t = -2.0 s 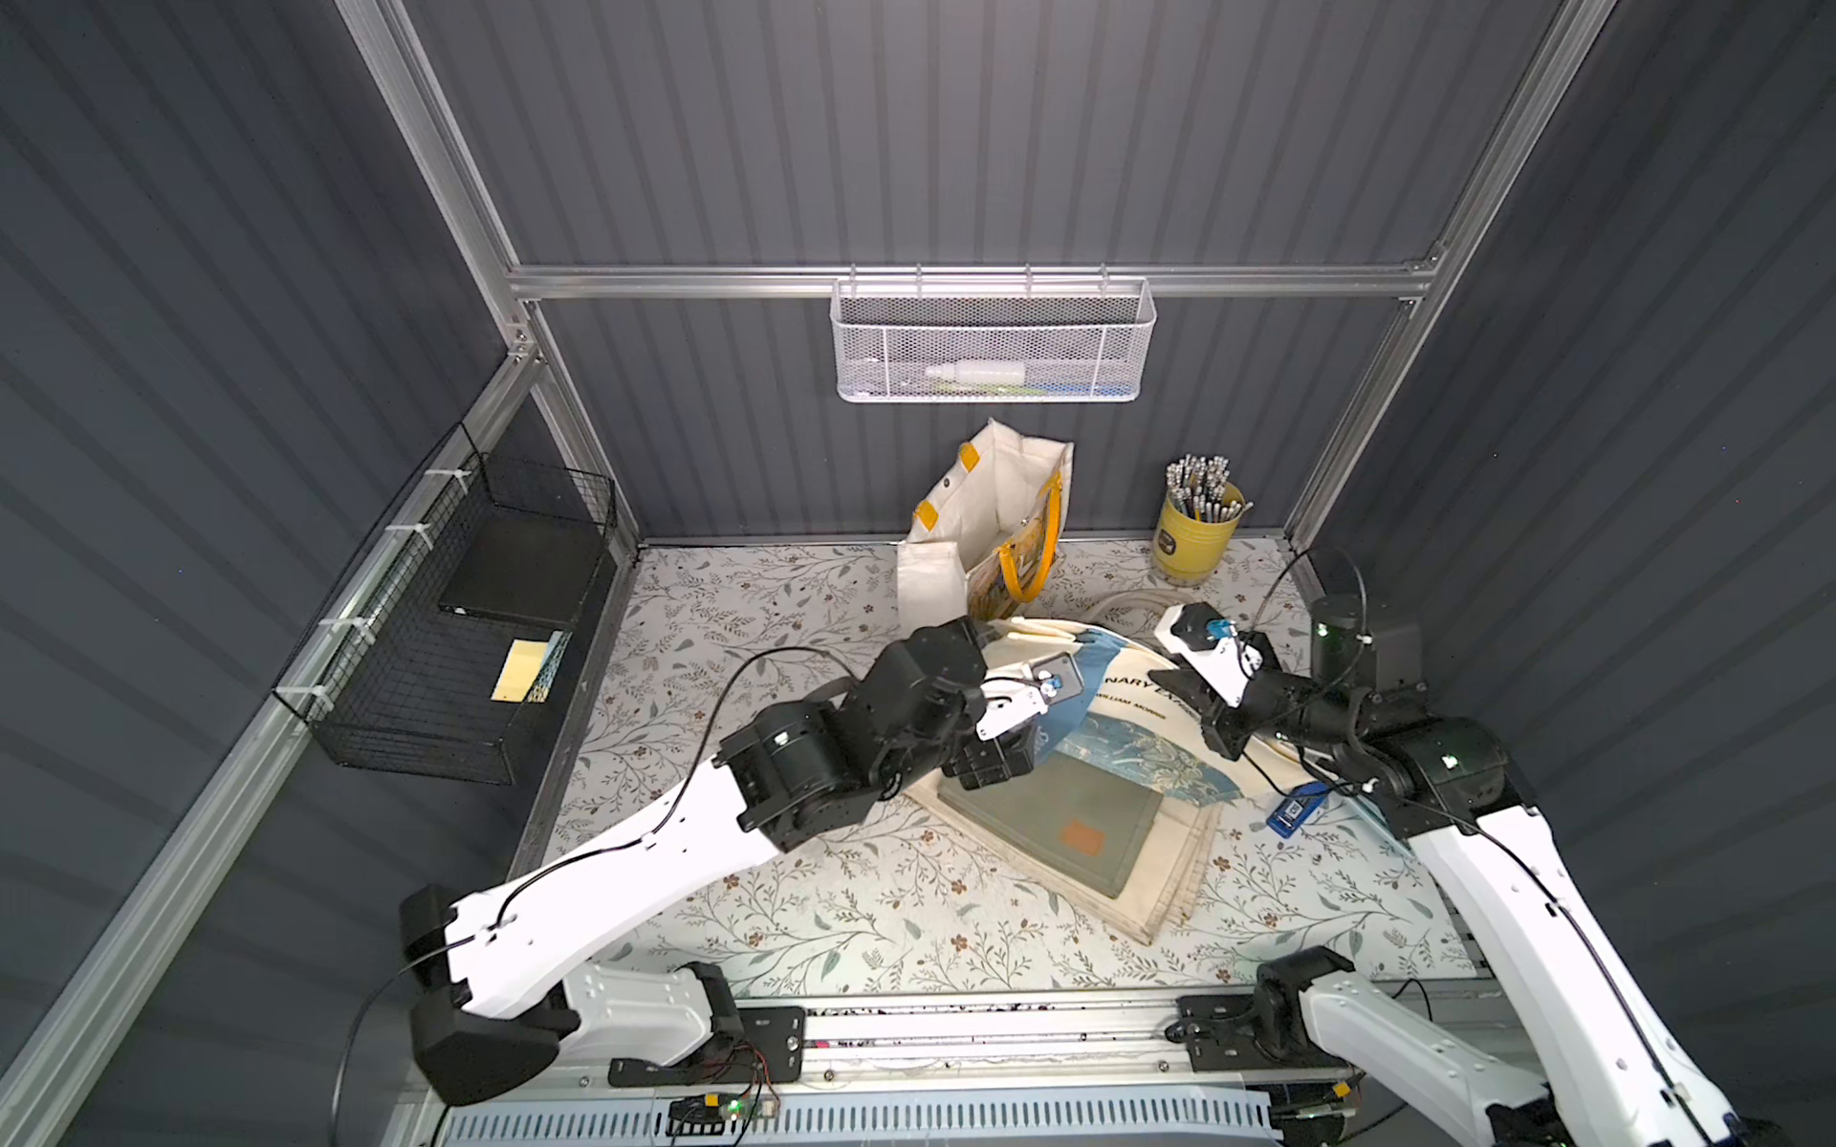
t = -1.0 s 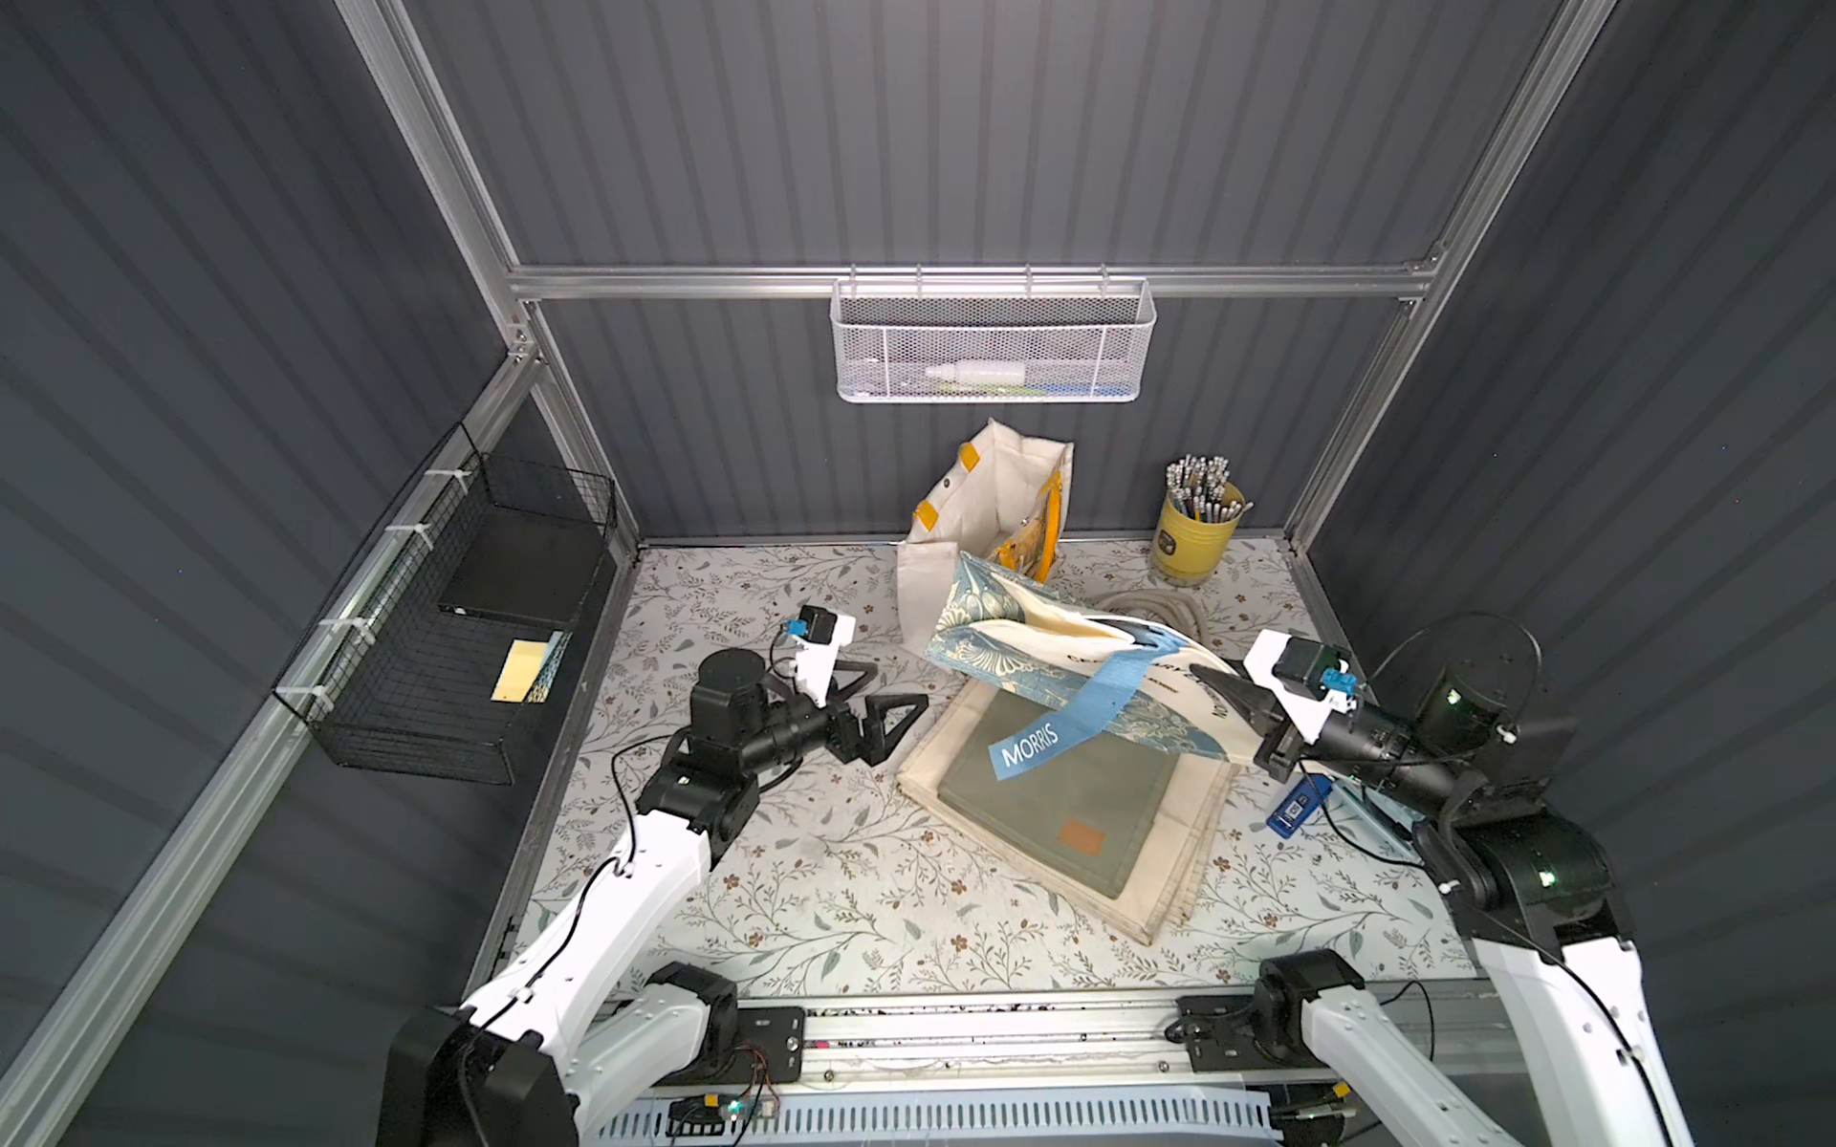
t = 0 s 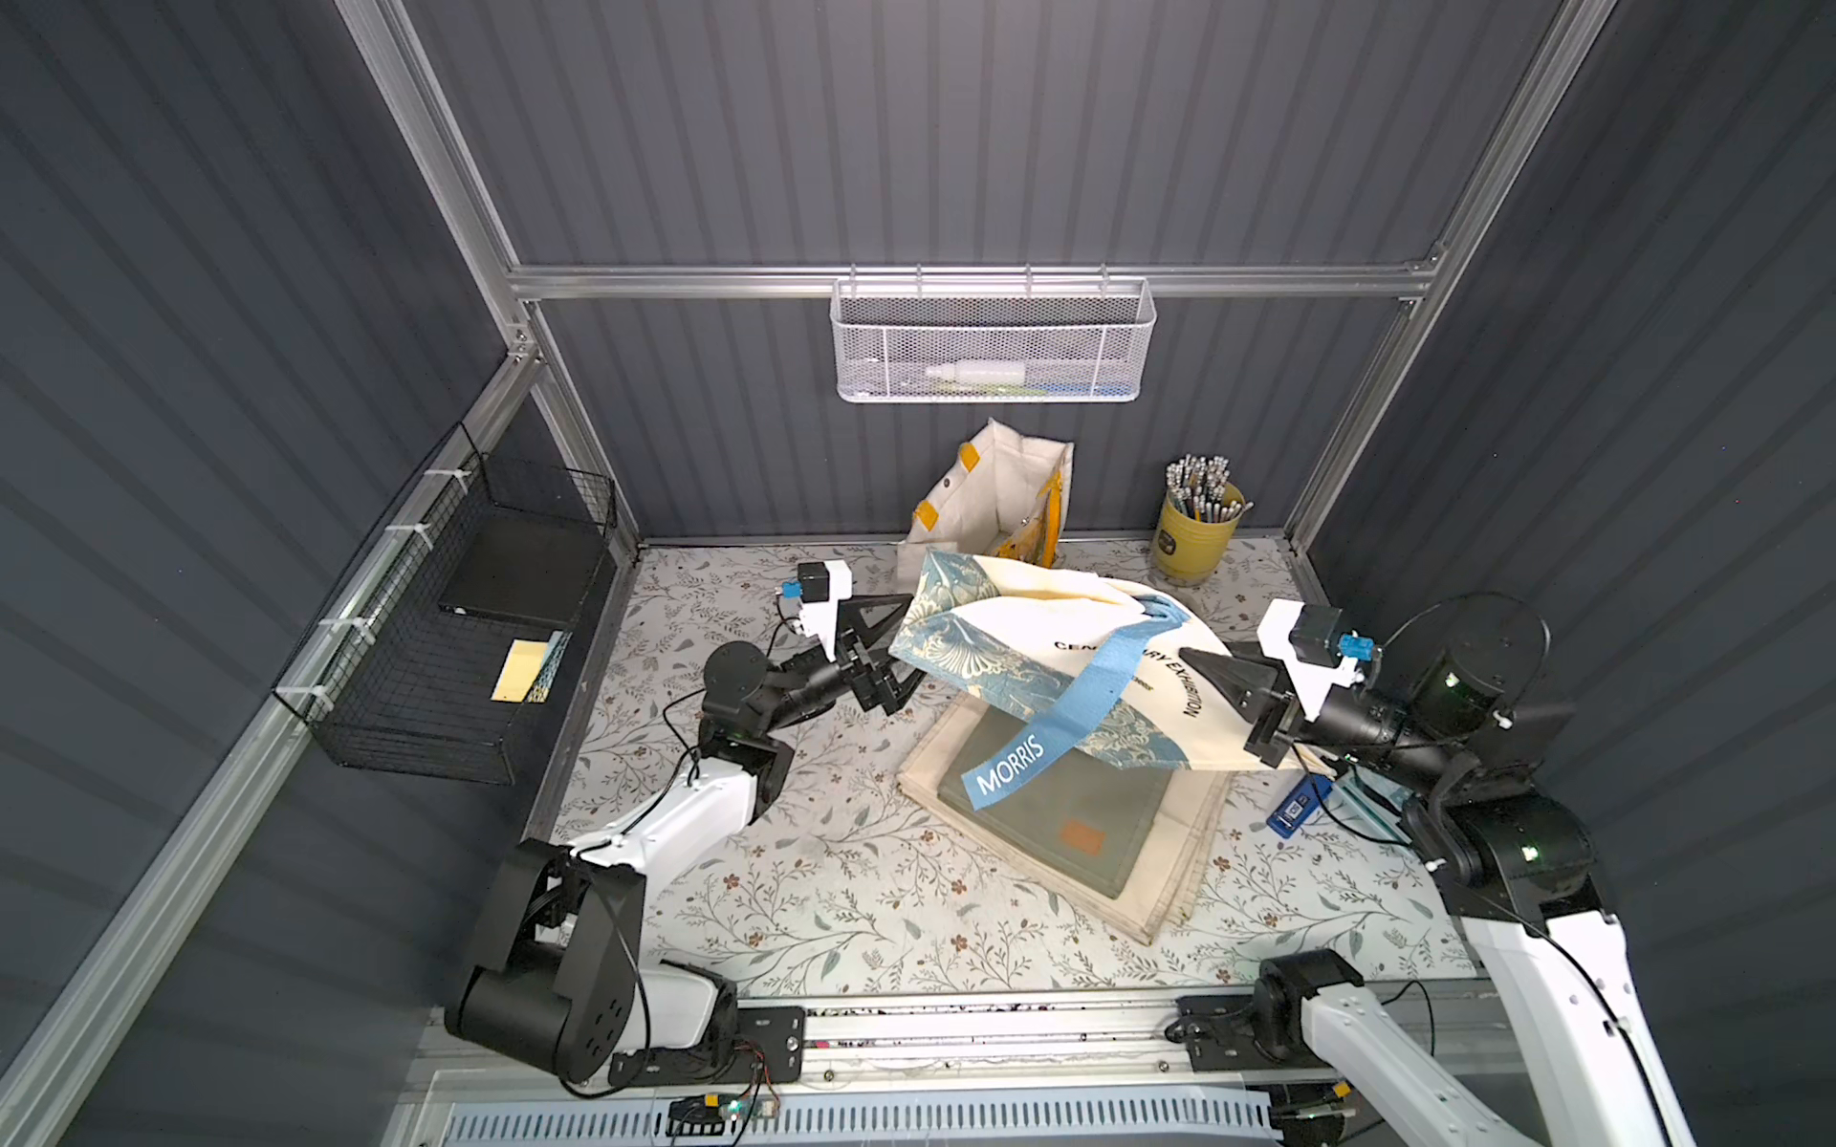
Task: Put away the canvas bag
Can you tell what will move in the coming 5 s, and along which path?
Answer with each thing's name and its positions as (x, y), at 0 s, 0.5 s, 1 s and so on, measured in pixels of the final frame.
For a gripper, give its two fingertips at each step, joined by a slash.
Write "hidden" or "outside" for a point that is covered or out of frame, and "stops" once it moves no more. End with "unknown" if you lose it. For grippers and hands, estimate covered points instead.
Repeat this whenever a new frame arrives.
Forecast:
blue and cream Morris canvas bag: (1073, 662) (1084, 637) (1086, 649) (1095, 653) (1098, 662) (1101, 713) (1094, 710) (1092, 708) (1090, 708) (1096, 703) (1110, 731)
robot's left gripper: (915, 601)/(944, 643) (896, 621)/(931, 666) (919, 564)/(944, 618) (954, 584)/(954, 587) (960, 611)/(960, 615) (991, 677)/(991, 681) (992, 684)/(992, 688) (997, 654)/(998, 658) (993, 649)/(995, 653) (1018, 648)/(1019, 652) (1034, 663)/(1035, 667)
robot's right gripper: (1184, 647)/(1186, 643) (1189, 631)/(1192, 627) (1181, 641)/(1183, 637) (1171, 645)/(1173, 641) (1178, 645)/(1180, 641) (1147, 668)/(1148, 666) (1127, 687)/(1141, 668) (1166, 612)/(1199, 566) (1102, 640)/(1128, 578) (1070, 649)/(1100, 571) (1083, 688)/(1110, 614)

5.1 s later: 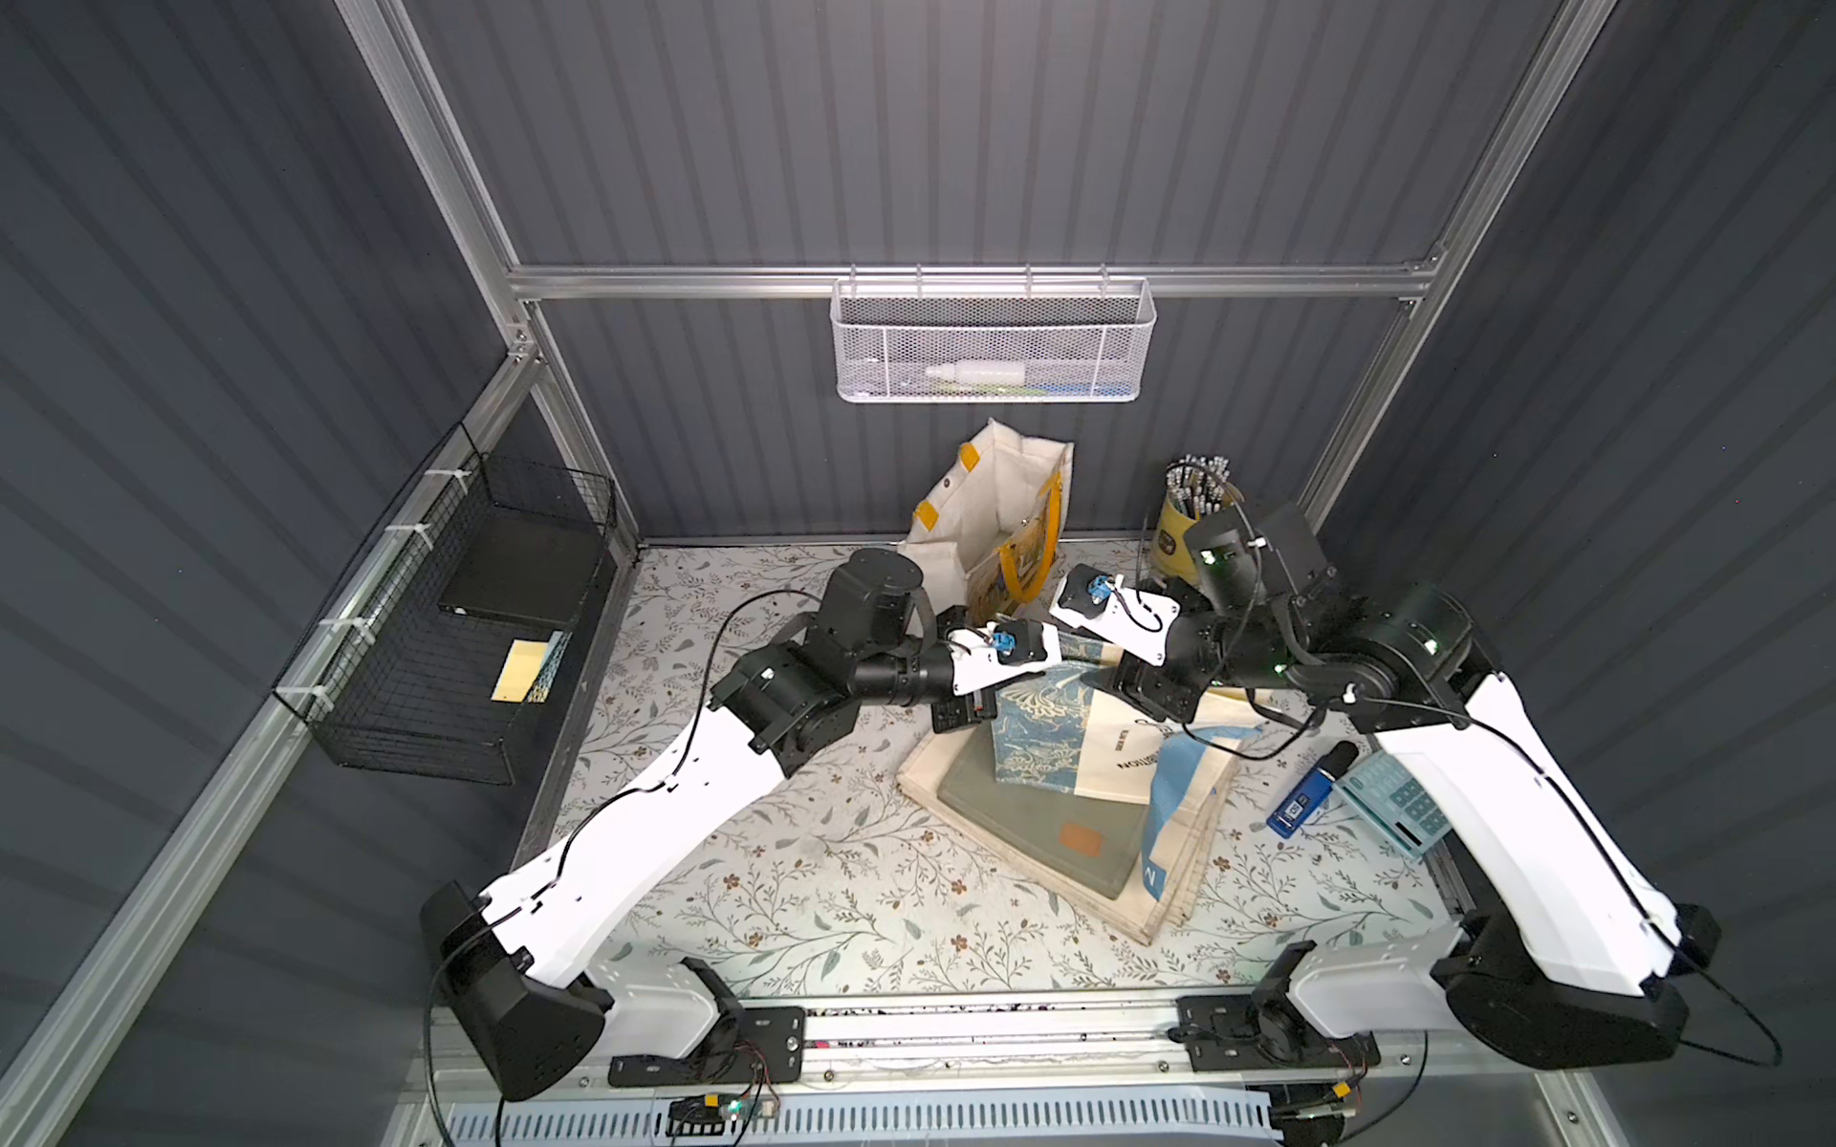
blue and cream Morris canvas bag: (1113, 737) (1107, 746) (1096, 731) (1093, 722) (1095, 716) (1106, 713) (1111, 719) (1122, 706) (1144, 676) (1127, 739) (1118, 786)
robot's left gripper: (1041, 670)/(1042, 674) (1027, 633)/(1044, 732) (1001, 597)/(1026, 675) (1042, 660)/(1042, 668) (1033, 687)/(1031, 725) (1020, 739)/(1020, 748) (1041, 759)/(1042, 762) (1066, 751)/(1068, 754) (1097, 725)/(1099, 726) (1108, 755)/(1112, 756) (1070, 776)/(1121, 798)
robot's right gripper: (1087, 681)/(1106, 624) (1118, 682)/(1119, 676) (1110, 675)/(1112, 669) (1120, 652)/(1122, 646) (1147, 613)/(1150, 607) (1159, 595)/(1162, 589) (1144, 586)/(1147, 581) (1147, 567)/(1151, 563) (1102, 539)/(1105, 535) (1013, 615)/(1014, 610) (992, 682)/(992, 676)

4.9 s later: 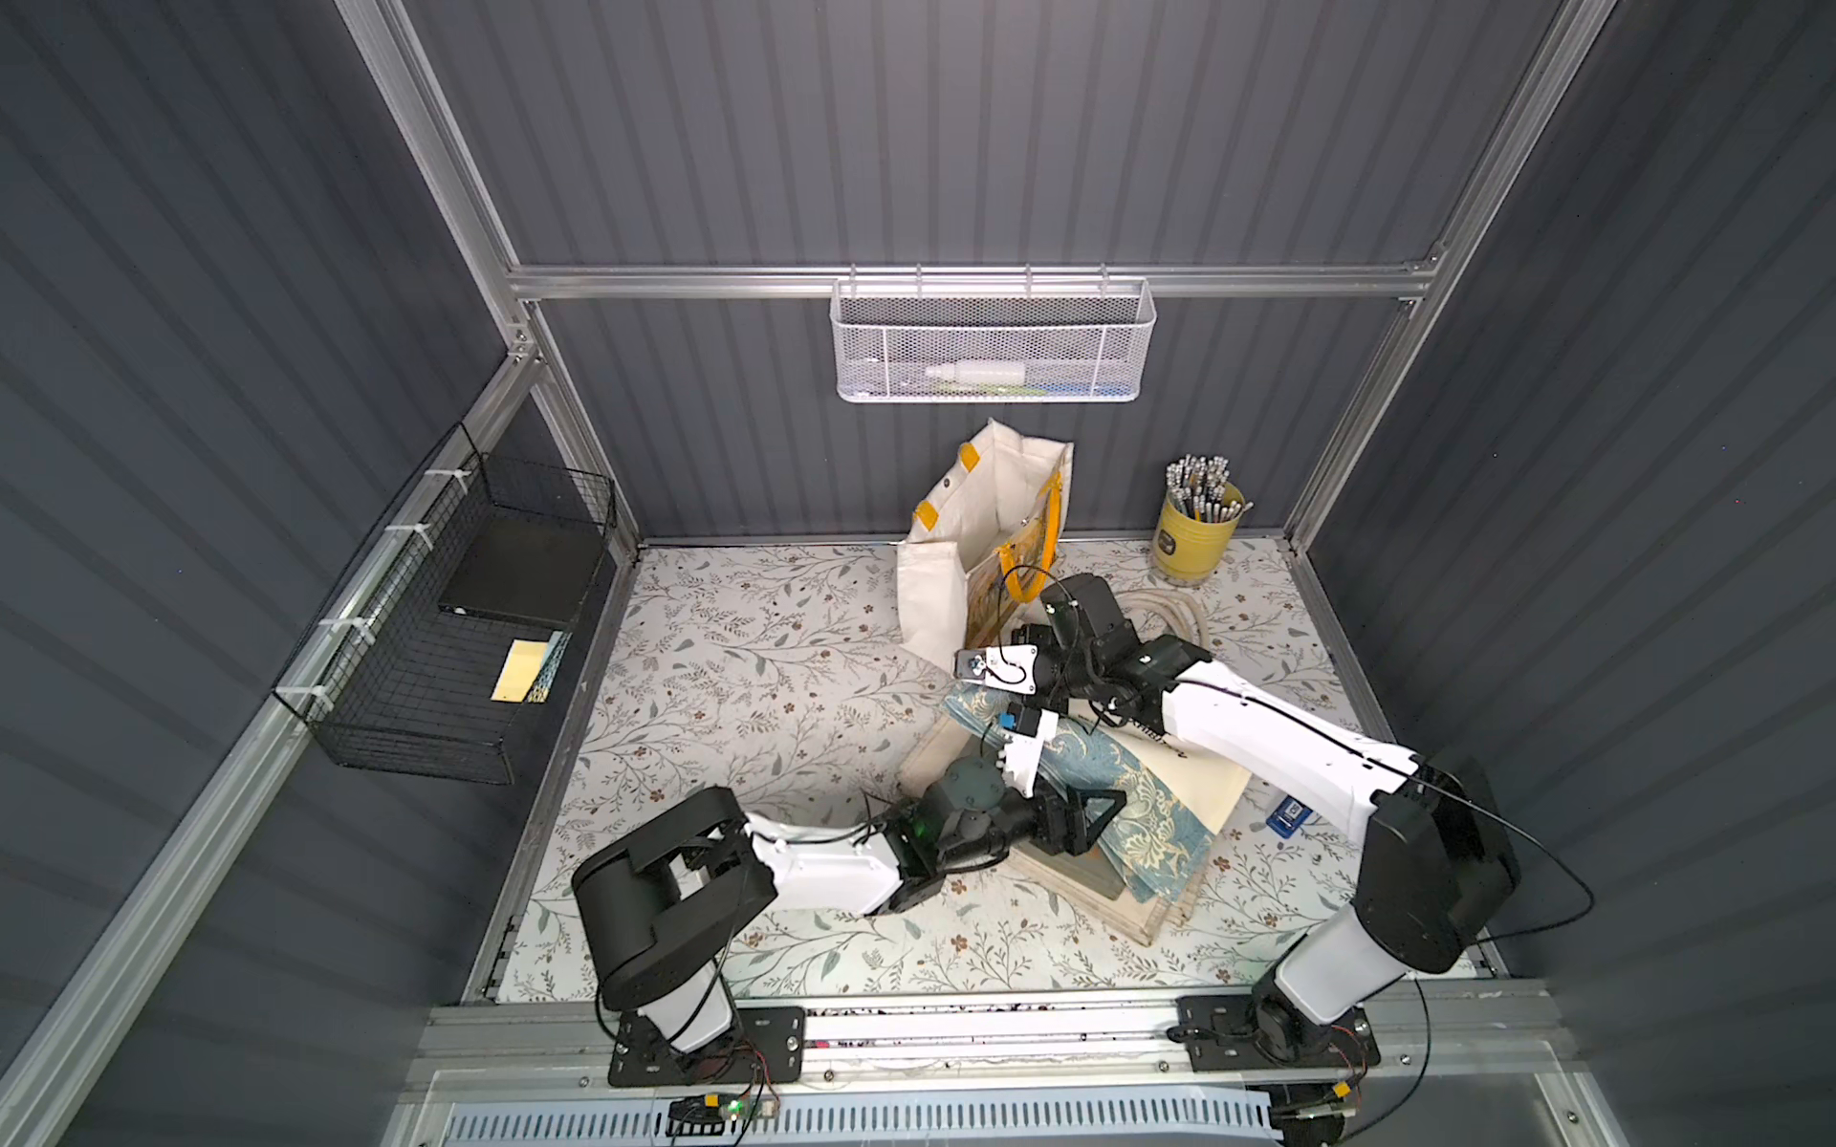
robot's left gripper: (1078, 776)/(1122, 793) (1032, 726)/(1091, 774) (991, 724)/(1058, 776) (943, 675)/(993, 681) (966, 735)/(999, 734) (995, 742)/(997, 742) (1001, 696)/(1002, 697) (953, 686)/(1002, 719) (901, 610)/(963, 651) (898, 604)/(957, 634) (897, 581)/(946, 614)
robot's right gripper: (995, 673)/(995, 668) (972, 717)/(974, 696) (966, 670)/(980, 651) (1129, 602)/(1165, 600) (1179, 660)/(1217, 666) (1178, 665)/(1216, 670) (1177, 674)/(1216, 678) (1155, 673)/(1191, 676) (1133, 657)/(1165, 661) stops

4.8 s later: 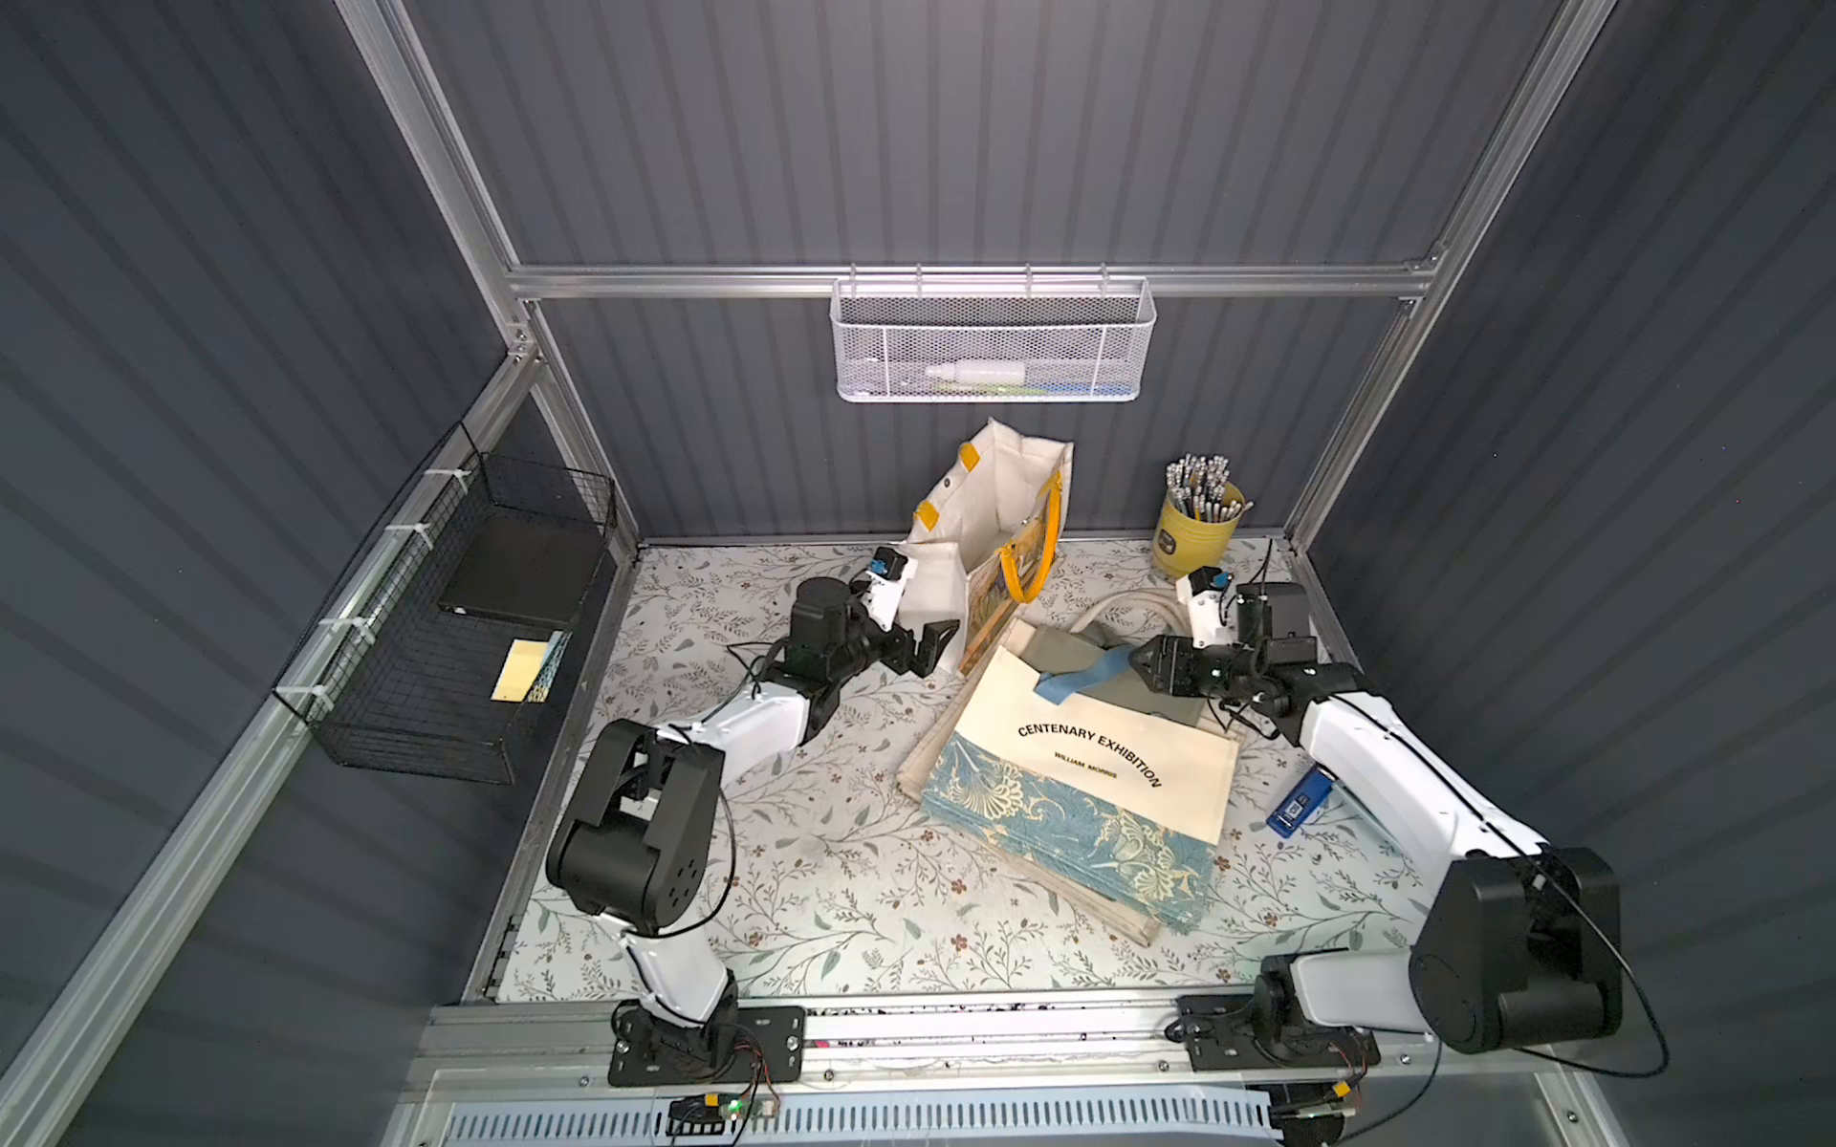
robot's left gripper: (903, 591)/(955, 623) (907, 580)/(951, 615) (899, 575)/(945, 611) (896, 556)/(937, 590) (917, 568)/(947, 603) (958, 578)/(993, 622) (952, 578)/(995, 621) (952, 571)/(1002, 611) (976, 571)/(979, 573) (950, 548)/(952, 551) (928, 529)/(929, 533)
robot's right gripper: (1131, 658)/(1164, 660) (1126, 665)/(1160, 667) (1118, 654)/(1152, 656) (1106, 641)/(1139, 642) (1100, 646)/(1134, 647) (1091, 638)/(1126, 638) (1009, 602)/(1042, 600) (1001, 590)/(1034, 588) (1022, 591)/(1056, 587) (1104, 581)/(1139, 578) (1126, 630)/(1158, 606)

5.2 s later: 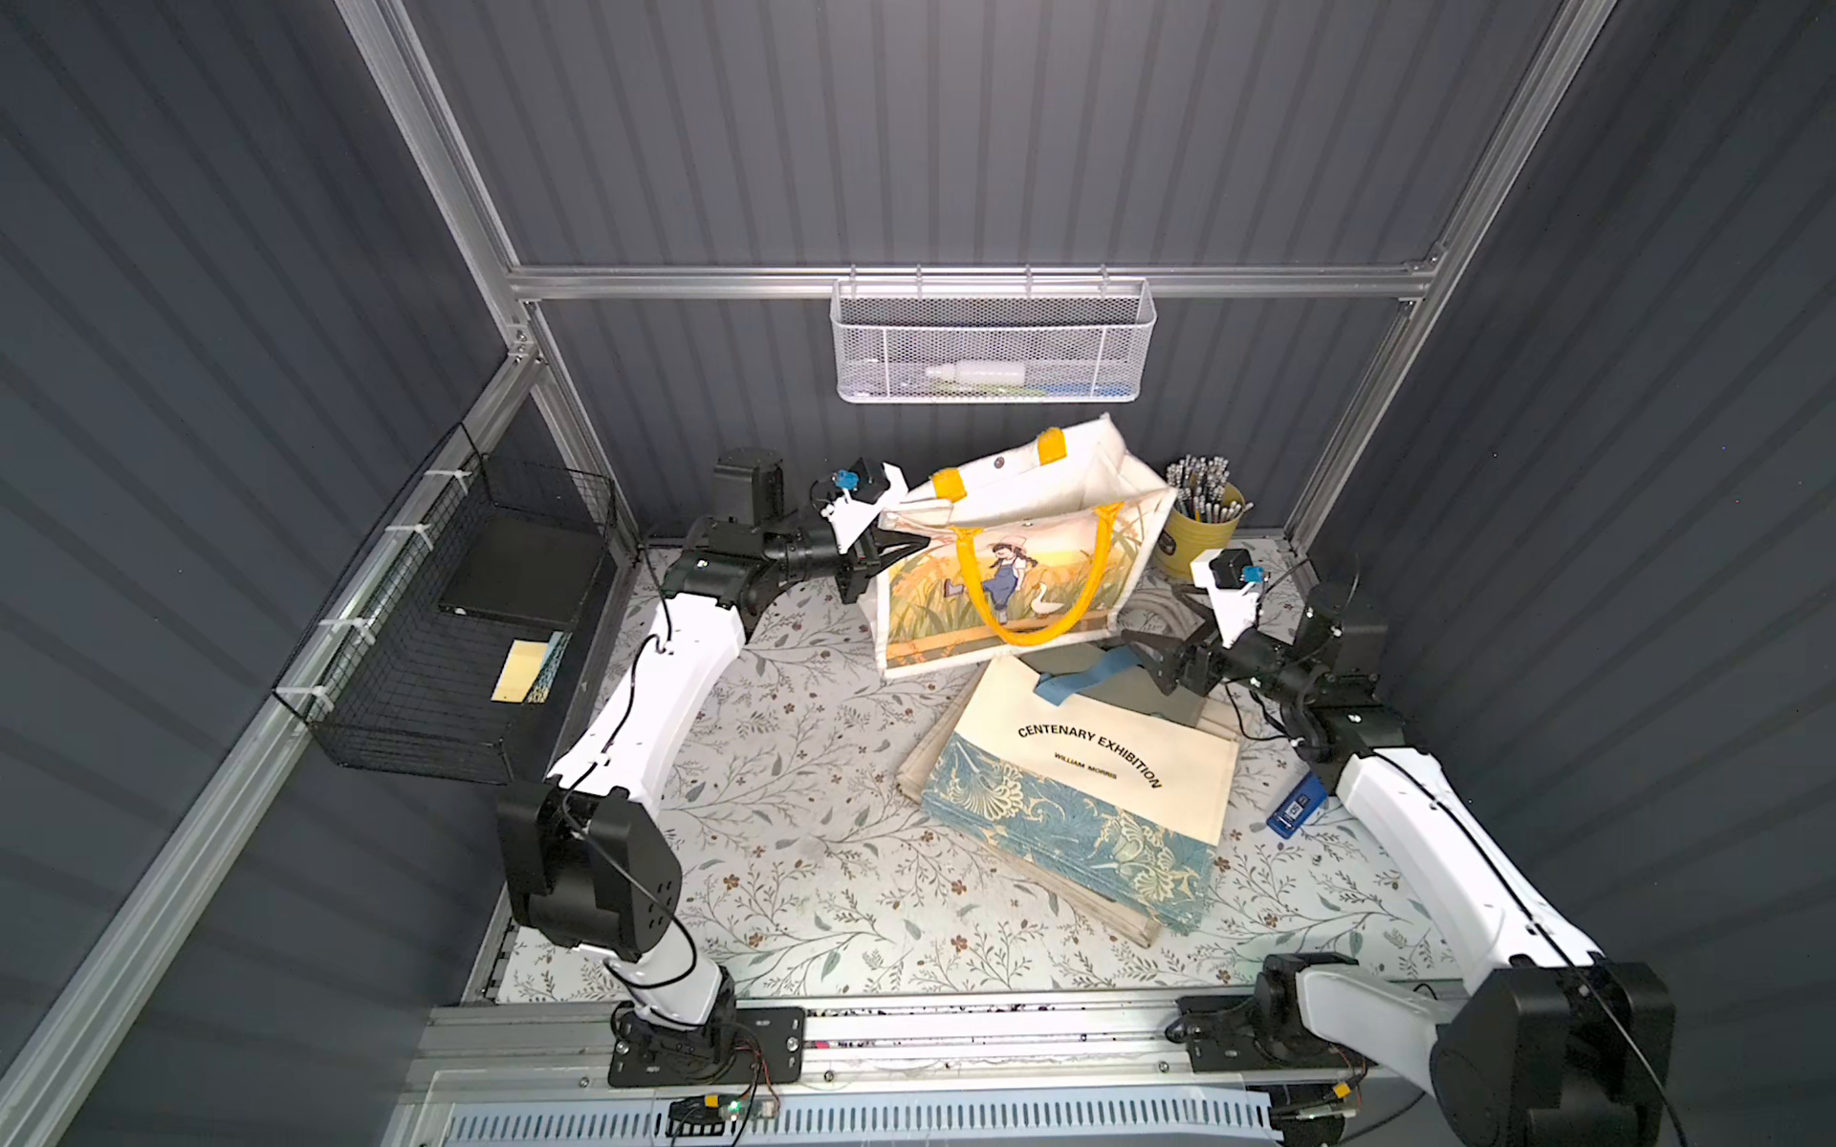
canvas bag with yellow handles: (1018, 553) (1015, 570) (1015, 581) (1015, 591) (1020, 583) (1020, 569) (1015, 590) (1009, 635) (998, 664) (984, 682) (970, 700)
robot's left gripper: (925, 536)/(926, 540) (900, 547)/(900, 551) (899, 553)/(899, 558) (898, 548)/(898, 553) (899, 547)/(898, 552) (898, 545)/(898, 549) (896, 554)/(896, 558) (896, 581)/(896, 584) (896, 603)/(896, 603) (891, 646)/(891, 645) (877, 663)/(876, 661)
robot's right gripper: (1124, 634)/(1172, 591) (1134, 654)/(1174, 594) (1112, 657)/(1124, 595) (1108, 658)/(1108, 655) (1122, 667)/(1139, 584) (1163, 615)/(1176, 546) (1171, 635)/(1165, 570) (1168, 690)/(1166, 627) (1158, 665)/(1167, 635) (1146, 670)/(1157, 669) (1103, 707)/(1121, 722)

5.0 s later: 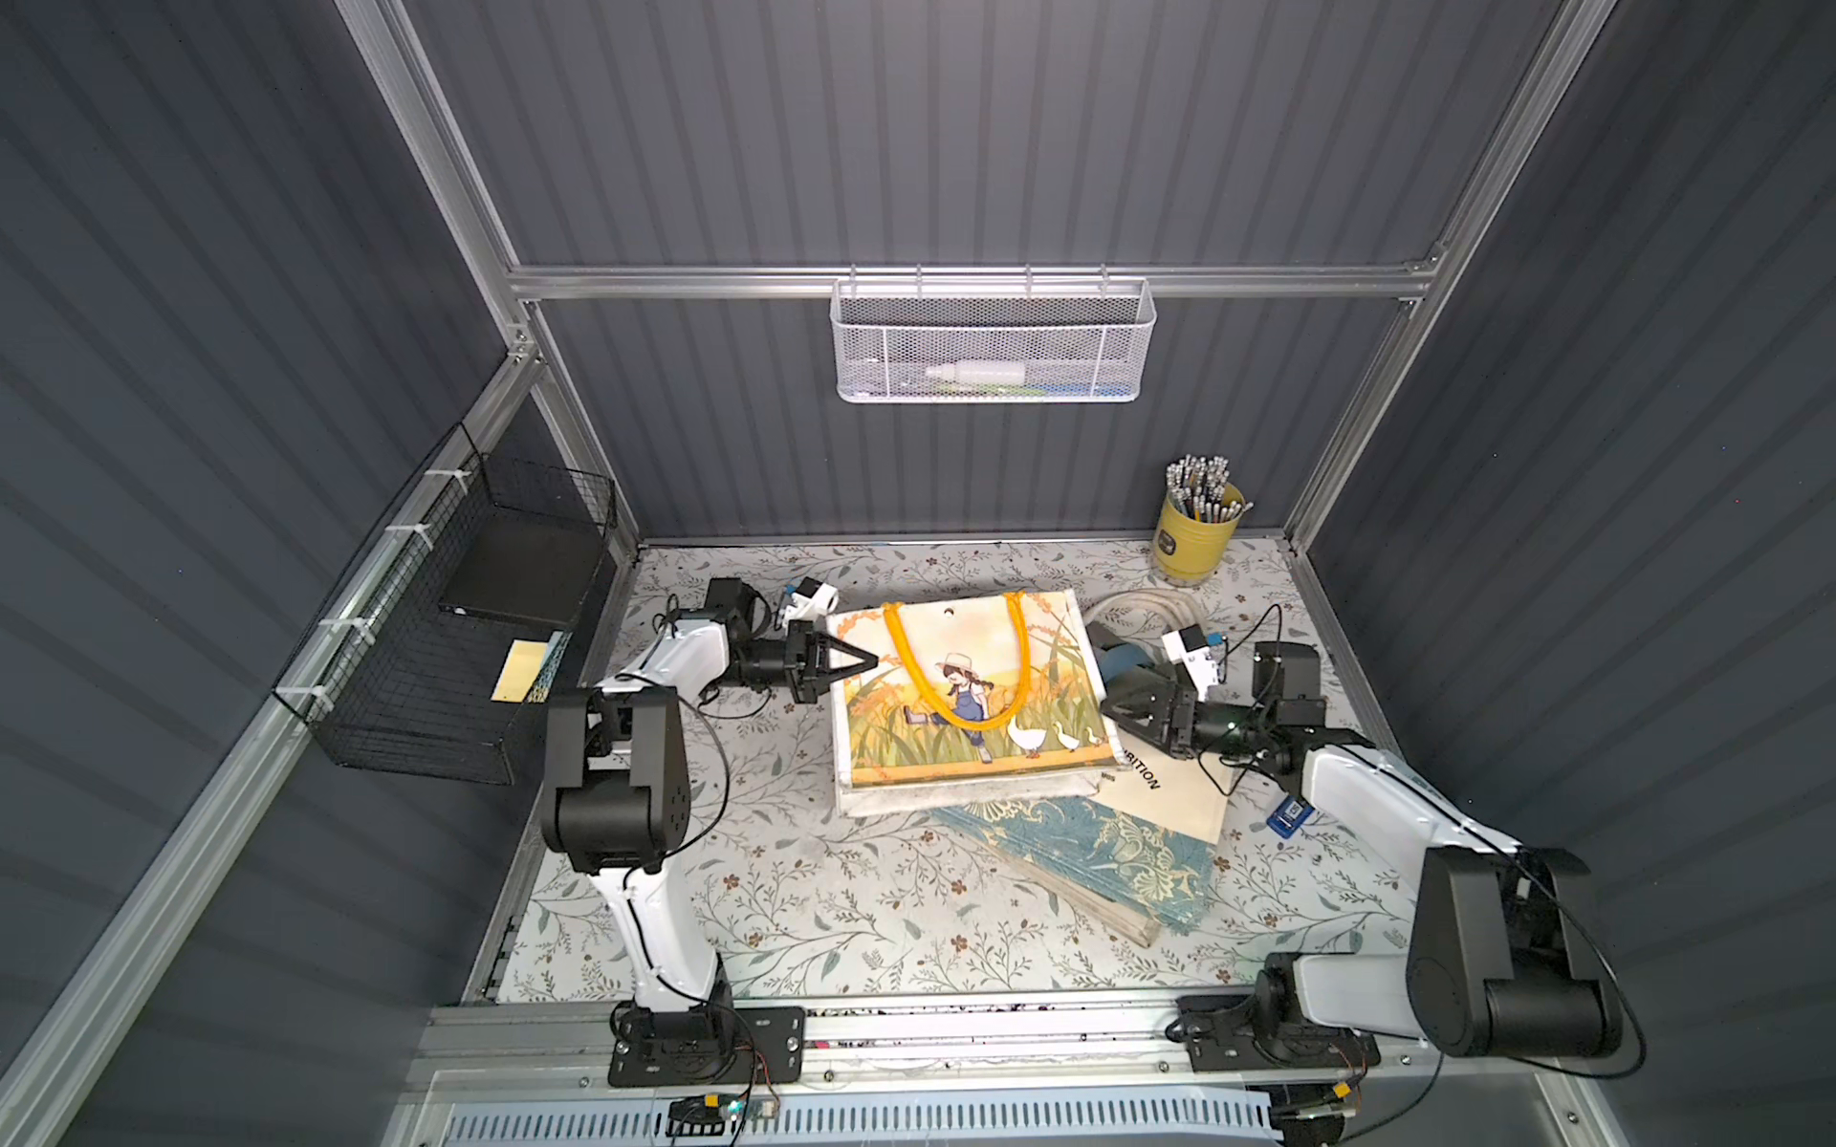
canvas bag with yellow handles: (970, 700) (968, 714) (966, 723) (959, 725) (952, 726) (965, 730) (975, 711) (994, 687) (1020, 664) (1028, 676) (1035, 668)
robot's left gripper: (877, 663)/(876, 661) (875, 676)/(875, 674) (874, 686)/(875, 684) (872, 684)/(872, 682) (871, 684)/(872, 683) (900, 676)/(900, 676) (898, 666)/(899, 667) (913, 652)/(913, 655) (923, 671)/(923, 676) (926, 674)/(926, 680) (933, 659)/(933, 664)
robot's right gripper: (1103, 707)/(1121, 722) (1073, 689)/(1097, 706) (1073, 667)/(1074, 668) (1061, 725)/(1062, 725) (1047, 746)/(1048, 746) (1067, 700)/(1081, 698) (1099, 718)/(1117, 697) (1111, 702)/(1134, 663) (1138, 665)/(1145, 613) (1148, 669)/(1142, 609) (1123, 696)/(1108, 639)

